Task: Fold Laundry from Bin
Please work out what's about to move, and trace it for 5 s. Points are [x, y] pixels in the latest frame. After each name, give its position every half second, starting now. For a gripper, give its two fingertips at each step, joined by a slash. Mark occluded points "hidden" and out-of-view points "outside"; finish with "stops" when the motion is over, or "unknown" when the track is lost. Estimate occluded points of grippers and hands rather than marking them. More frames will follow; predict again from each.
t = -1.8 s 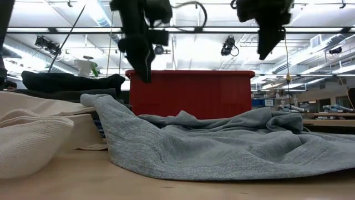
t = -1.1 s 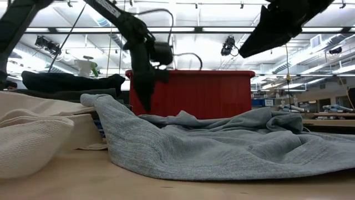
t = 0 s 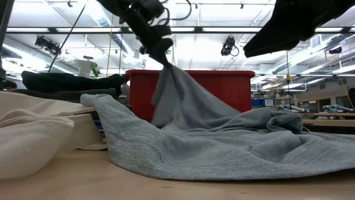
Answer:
gray t-shirt: [219, 139] [219, 139] [219, 139] [224, 138] [228, 137] [233, 136] [230, 137] [229, 138] [229, 138] [229, 138] [207, 97]
cream canvas bag with straps: [39, 131] [39, 131] [39, 131] [43, 126] [47, 121] [51, 116] [48, 127] [47, 132] stops
robot's left gripper: [169, 68]/[169, 68] [164, 64]/[164, 64] [159, 65]/[159, 65] [153, 66]/[153, 66] [153, 66]/[153, 66] [147, 47]/[147, 47] [142, 47]/[142, 48] stops
robot's right gripper: [244, 51]/[245, 56] [203, 49]/[203, 58] [114, 74]/[126, 77] [126, 120]/[135, 115] [154, 131]/[155, 130] [162, 62]/[163, 64] [169, 71]/[172, 73] [169, 86]/[181, 89] [140, 78]/[153, 81] [132, 99]/[141, 97] [143, 37]/[143, 37]

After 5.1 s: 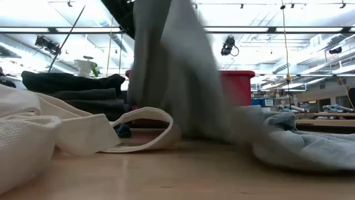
gray t-shirt: [202, 89] [261, 64] [243, 66] [232, 66] [231, 64] [232, 64] [236, 64] [240, 68] [243, 91] [238, 127] [236, 148]
robot's left gripper: [145, 46]/[145, 46] outside outside outside outside outside outside outside outside [158, 30]/[158, 30] [176, 70]/[175, 68]

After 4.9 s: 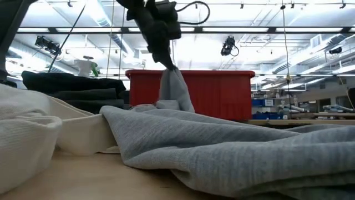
gray t-shirt: [236, 147] [239, 150] [239, 150] [239, 150] [239, 150] [239, 150] [239, 150] [239, 150] [230, 139] [233, 111] [247, 134]
robot's left gripper: [172, 68]/[172, 67] [181, 42]/[178, 34] [198, 4]/[192, 2] outside [117, 4]/[112, 1] [119, 23]/[113, 18] [120, 31]/[113, 24] [120, 35]/[113, 29] [119, 39]/[113, 33] [129, 36]/[123, 29] [155, 69]/[153, 67]
robot's right gripper: outside outside [296, 39]/[298, 44] [210, 74]/[221, 70] [171, 67]/[180, 65] [170, 94]/[177, 93] [168, 115]/[177, 110] [177, 114]/[178, 113] [168, 32]/[168, 32] outside outside

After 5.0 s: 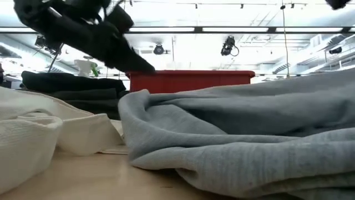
gray t-shirt: [247, 134] [245, 139] [244, 141] [235, 131] [218, 117] [202, 101] [202, 66] [204, 50] [175, 67] [127, 78] [111, 92]
robot's left gripper: [155, 69]/[153, 67] [168, 99]/[164, 102] [166, 117]/[163, 119] [169, 25]/[169, 25] outside outside outside outside outside outside outside
robot's right gripper: outside outside outside [261, 50]/[262, 57] outside [130, 80]/[137, 82] [188, 86]/[192, 79] [200, 48]/[202, 42] [207, 81]/[207, 79] [239, 76]/[237, 76] [215, 31]/[213, 37]

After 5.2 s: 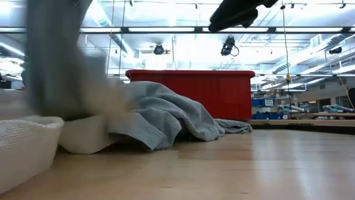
gray t-shirt: [105, 97] [113, 106] [114, 107] [114, 107] [125, 100] [191, 102] [288, 139] [311, 131] [311, 131] [310, 131] [306, 127]
robot's left gripper: outside outside [76, 48]/[51, 44] [56, 31]/[37, 22] [57, 26]/[38, 15] [58, 23]/[39, 12] [94, 40]/[84, 34] [140, 85]/[136, 84] [150, 79]/[146, 79] [151, 80]/[147, 80] [141, 91]/[137, 91]
robot's right gripper: [215, 26]/[212, 33] [182, 52]/[180, 55] [118, 57]/[122, 58] [107, 94]/[110, 91] [121, 106]/[121, 106] [262, 40]/[261, 41] outside [328, 46]/[326, 44] [261, 85]/[263, 84] [239, 119]/[244, 117] [243, 125]/[243, 124]

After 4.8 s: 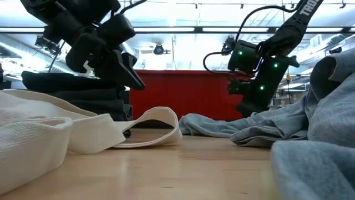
gray t-shirt: [310, 131] [300, 119] [301, 122] [302, 123] [302, 123] [299, 117] [301, 115] [312, 130] [316, 136] [316, 136] [315, 132]
robot's left gripper: [145, 88]/[141, 88] [145, 83]/[141, 83] [142, 87]/[138, 86] [147, 81]/[144, 79] [142, 67]/[135, 64] [139, 73]/[132, 70] [134, 75]/[126, 73] [150, 56]/[145, 52] [149, 59]/[143, 55] [148, 61]/[142, 57] [147, 61]/[142, 58]
robot's right gripper: [243, 132]/[245, 130] [238, 88]/[238, 88] [262, 105]/[264, 101] [230, 82]/[230, 85] [256, 133]/[252, 128] [240, 90]/[240, 90] [310, 22]/[309, 25] outside outside outside [325, 92]/[324, 92]

